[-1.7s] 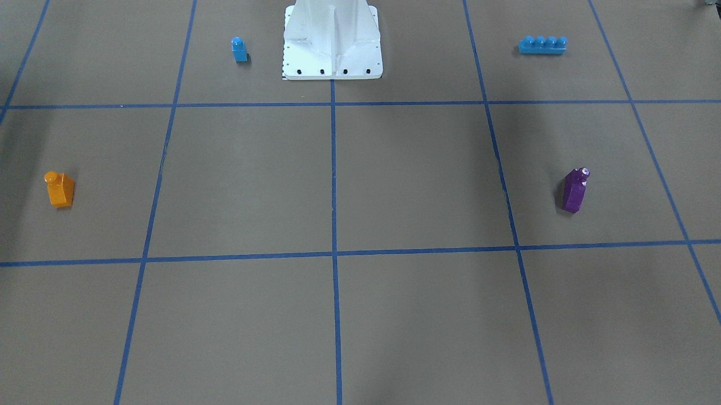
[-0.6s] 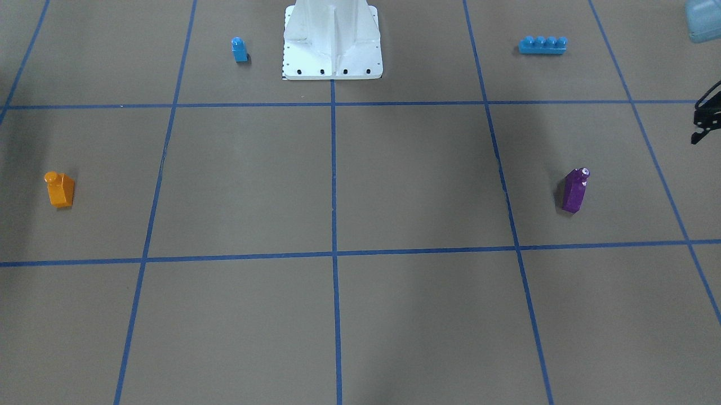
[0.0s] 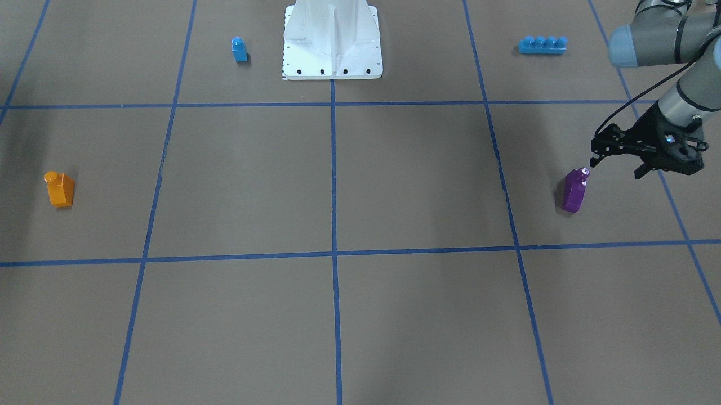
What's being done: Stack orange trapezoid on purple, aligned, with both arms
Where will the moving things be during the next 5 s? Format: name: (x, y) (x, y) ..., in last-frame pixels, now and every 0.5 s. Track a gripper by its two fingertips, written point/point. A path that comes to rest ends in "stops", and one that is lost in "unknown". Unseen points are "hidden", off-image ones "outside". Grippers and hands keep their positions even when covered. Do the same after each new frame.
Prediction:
purple trapezoid block: (576, 190) (576, 190) (574, 190) (570, 190) (567, 189) (521, 196) (442, 208) (383, 217) (337, 225) stops
robot's left gripper: (637, 178)/(595, 166) (605, 187)/(567, 175) (596, 187)/(560, 176) (589, 186)/(565, 179) (580, 182)/(567, 178) (546, 193)/(532, 187) (466, 201)/(451, 194) (380, 203)/(366, 196) (352, 215)/(339, 209) (348, 216)/(336, 210) (354, 219)/(324, 203)

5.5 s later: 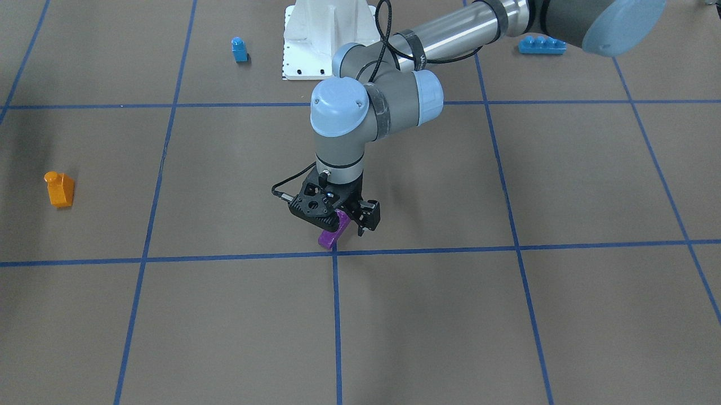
orange trapezoid block: (60, 189) (60, 189) (60, 189) (60, 189) (62, 191) (65, 193) (104, 195) (185, 197) (266, 198) (300, 203) (332, 208)
robot's left gripper: (359, 230)/(323, 212) (376, 222)/(333, 205) (401, 200)/(354, 185) (411, 194)/(363, 179) (414, 192)/(366, 177) (415, 191)/(368, 177) (436, 196)/(388, 182) (523, 209)/(472, 193) (647, 216)/(592, 197) (688, 214)/(632, 196) (690, 214)/(634, 196)
robot's right gripper: outside outside (52, 183)/(8, 188) (73, 183)/(32, 189) (78, 184)/(38, 189) (73, 189)/(58, 191) (91, 198)/(76, 198) (161, 210)/(145, 208) (281, 195)/(265, 188) (349, 215)/(336, 206) (354, 214)/(343, 203)

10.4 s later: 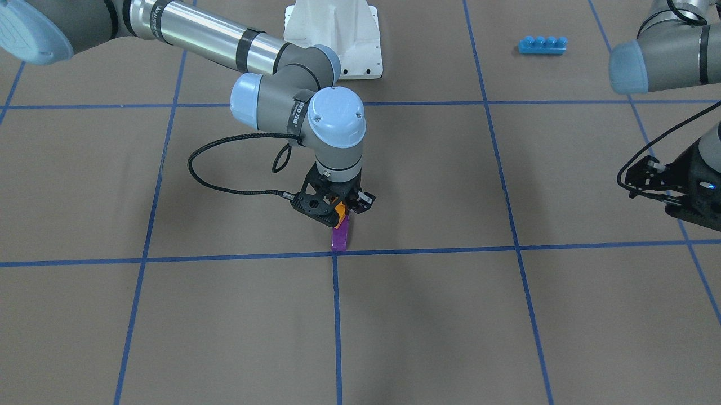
robot's left gripper: (689, 212)/(634, 195) (689, 212)/(634, 195) (689, 211)/(634, 194) (689, 211)/(634, 194) (689, 211)/(634, 194) (692, 208)/(638, 190) (719, 200)/(666, 183) outside/(718, 154) outside outside outside
robot's right gripper: (349, 213)/(335, 207) (349, 212)/(336, 206) (349, 215)/(335, 210) (349, 217)/(335, 212) (359, 221)/(329, 211) (343, 233)/(301, 219) (192, 257)/(141, 252) outside outside outside outside

